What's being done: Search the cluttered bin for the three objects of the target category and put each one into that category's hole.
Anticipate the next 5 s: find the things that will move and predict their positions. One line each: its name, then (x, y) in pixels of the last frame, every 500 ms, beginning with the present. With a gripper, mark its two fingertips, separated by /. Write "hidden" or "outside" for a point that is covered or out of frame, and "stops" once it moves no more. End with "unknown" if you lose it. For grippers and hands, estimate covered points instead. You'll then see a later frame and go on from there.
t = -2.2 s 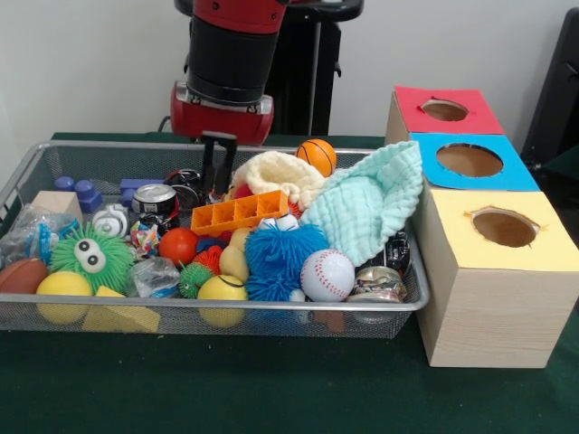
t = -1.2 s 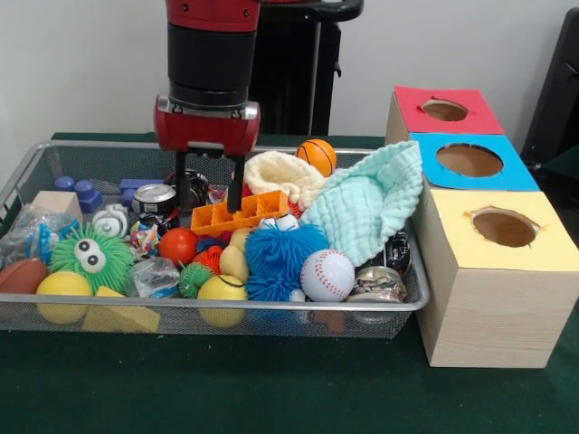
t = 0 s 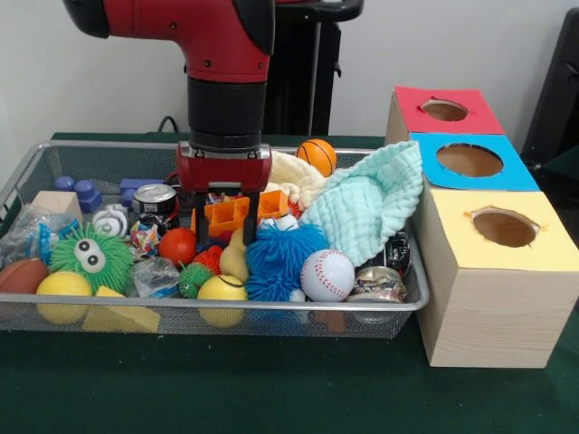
gripper: (240, 243)/(206, 244) (249, 243)/(215, 244) (261, 256)/(228, 258) (263, 265)/(232, 267) (244, 265)/(244, 265) (242, 263)/(242, 263) (226, 226)/(226, 226) (222, 203)/(222, 203) (244, 203)/(208, 201) (256, 202)/(217, 202) (274, 222)/(237, 223)

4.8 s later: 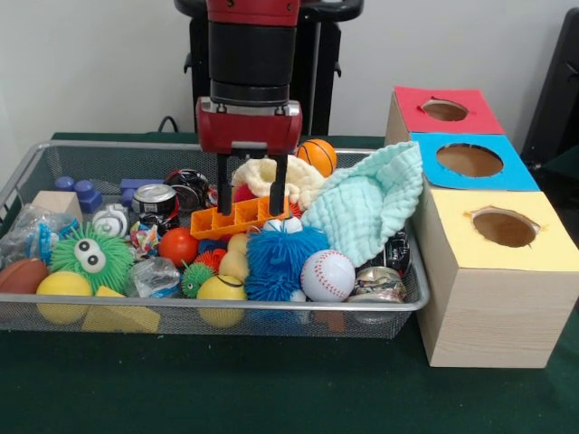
long orange building block: (240, 217) (240, 217) (240, 217) (240, 216) (242, 221) (238, 218) (238, 216) (242, 218) (252, 223) (246, 229) (242, 231)
gripper: (270, 218)/(233, 219) (270, 230)/(234, 231) (232, 229)/(195, 229) (259, 241)/(225, 243) (270, 248)/(236, 251) (242, 243)/(207, 244) (224, 236)/(188, 236) (252, 245)/(218, 247) (264, 256)/(231, 258) (256, 268)/(223, 269) (249, 271)/(216, 272)

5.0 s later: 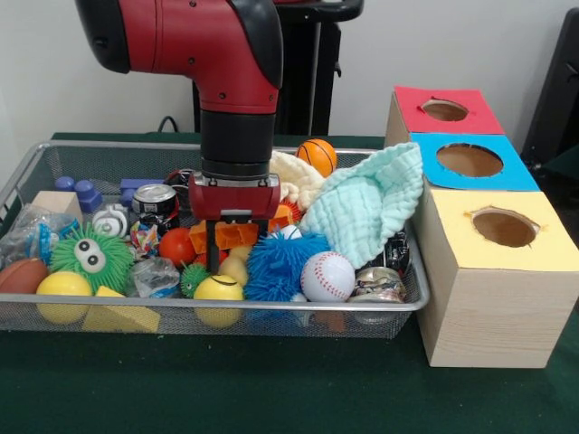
tan plush toy: (236, 265) (233, 265) (237, 266) (238, 265) (239, 266) (238, 262) (238, 264) (238, 263) (236, 254) (234, 227) (240, 210)
multicolored spiky caterpillar toy: (214, 273) (212, 273) (214, 273) (214, 272) (216, 273) (218, 269) (223, 268) (223, 267) (220, 259) (216, 242) (220, 228)
long orange building block: (242, 231) (239, 231) (243, 232) (244, 231) (246, 232) (247, 227) (248, 225) (248, 225) (245, 214) (246, 210) (240, 218)
gripper: (249, 271)/(216, 272) (243, 271)/(209, 272) (248, 273)/(215, 274) (248, 270)/(216, 271) (250, 271)/(217, 270) (249, 263)/(217, 260) (237, 261)/(233, 260) (235, 261)/(235, 261) (235, 237)/(235, 237) (228, 215)/(228, 215) (242, 201)/(242, 201)

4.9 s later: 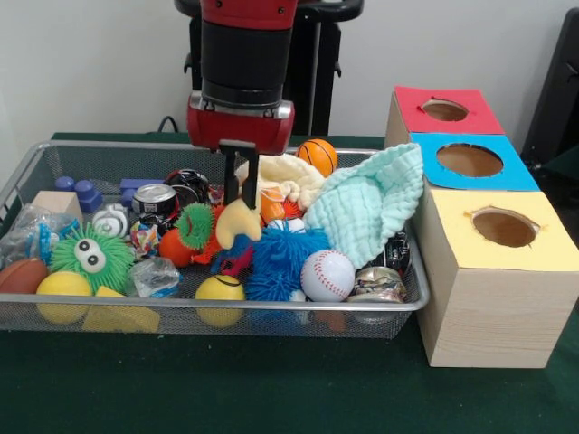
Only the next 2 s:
tan plush toy: (238, 221) (250, 169) (261, 125) (271, 108) (295, 120)
multicolored spiky caterpillar toy: (217, 238) (230, 190) (241, 148) (252, 130) (273, 138)
gripper: (237, 206)/(237, 206) (251, 164)/(251, 164) (258, 109)/(258, 109) (269, 93)/(269, 93) (297, 108)/(297, 108)

